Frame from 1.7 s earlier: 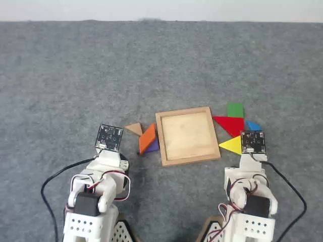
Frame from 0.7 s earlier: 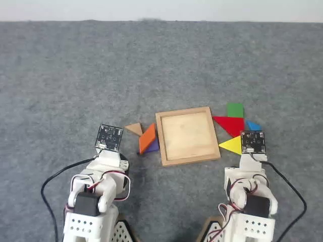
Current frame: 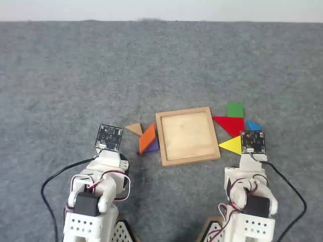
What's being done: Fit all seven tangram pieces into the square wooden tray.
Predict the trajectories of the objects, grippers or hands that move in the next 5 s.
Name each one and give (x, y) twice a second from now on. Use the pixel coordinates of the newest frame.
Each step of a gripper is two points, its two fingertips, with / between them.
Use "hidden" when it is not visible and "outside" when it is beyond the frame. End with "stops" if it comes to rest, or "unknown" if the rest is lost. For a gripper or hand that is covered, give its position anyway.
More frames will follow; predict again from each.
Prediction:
right gripper: (243, 168)/(248, 168) (243, 168)/(248, 168) (242, 168)/(247, 168) (243, 166)/(248, 166) (247, 156)/(252, 156) (252, 147)/(257, 147) (232, 127)/(237, 126) (230, 125)/(235, 123) (232, 126)/(237, 123) (233, 126)/(238, 123) (236, 122)/(241, 120)

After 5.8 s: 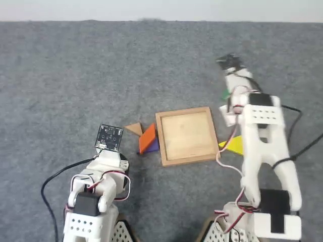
large red triangle: hidden (253, 113) (254, 114) (256, 113) (256, 113) (256, 113) (256, 113) (256, 113) (257, 112) (258, 113) (263, 117)
right gripper: (242, 114)/(247, 112) (251, 113)/(256, 113) (251, 114)/(256, 114) (253, 112)/(258, 112) (252, 113)/(257, 113) (253, 110)/(261, 110) (252, 108)/(269, 108) (248, 109)/(270, 107) (248, 109)/(270, 105) (251, 111)/(272, 108) (258, 114)/(275, 113)

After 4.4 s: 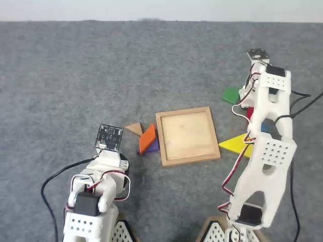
large red triangle: (257, 112) (261, 115) (270, 123) (270, 125) (270, 125) (269, 125) (269, 125) stops
small blue triangle: (261, 130) hidden (263, 140) (263, 140) (263, 140) (263, 140) (263, 140) hidden hidden hidden hidden
right gripper: (250, 110)/(271, 107) (256, 112)/(275, 111) (266, 119)/(279, 121) (267, 122)/(278, 126) (265, 123)/(274, 126) (263, 123)/(272, 126) (263, 123)/(271, 126) (258, 118)/(267, 120) (259, 118)/(267, 119) stops

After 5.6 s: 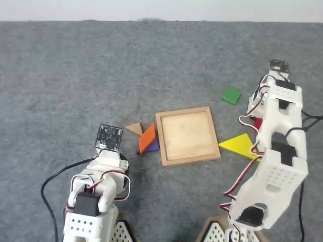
large red triangle: (268, 121) (267, 118) (267, 116) (264, 117) (256, 117) (225, 118) (184, 127) (175, 132) (174, 134) (175, 135) (176, 136)
right gripper: (261, 118)/(269, 119) (262, 109)/(279, 110) (256, 113)/(278, 112) (254, 115)/(274, 114) (247, 115)/(267, 114) (216, 117)/(236, 114) (176, 128)/(195, 122) (167, 133)/(186, 127) (168, 133)/(187, 127) (175, 129)/(193, 124) (182, 125)/(199, 121)

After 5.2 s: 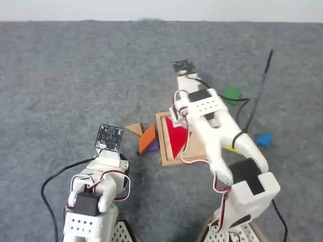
large red triangle: (177, 136) (176, 136) (176, 136) (175, 136) (170, 137) (167, 138) stops
large yellow triangle: (242, 146) (242, 146) (242, 146) (242, 146) (242, 146) (243, 144) (247, 138) (252, 130) (255, 124) stops
small blue triangle: (264, 140) (264, 140) (264, 140) (264, 140) (264, 140) (264, 140) hidden hidden hidden (277, 135) (277, 135)
right gripper: (185, 124)/(201, 119) (187, 127)/(200, 123) (189, 130)/(199, 127) (191, 133)/(198, 131) (202, 128)/(208, 127) (216, 127)/(222, 126) (236, 130)/(242, 130) (254, 130)/(260, 132) (257, 121)/(266, 121) (251, 117)/(265, 109) (253, 127)/(262, 110)

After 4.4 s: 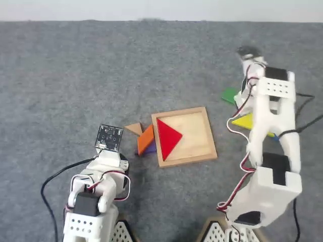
large yellow triangle: (255, 124) (255, 124) (256, 124) (256, 123) (256, 122) (257, 122) (258, 125) (257, 135) (257, 137) stops
right gripper: (251, 114)/(266, 109) (252, 126)/(263, 110) (253, 128)/(262, 110) (254, 128)/(262, 111) (254, 128)/(262, 111) (253, 127)/(263, 111) (251, 125)/(268, 116) (250, 120)/(270, 123) (252, 122)/(270, 133) (253, 125)/(269, 139) (253, 128)/(268, 142)

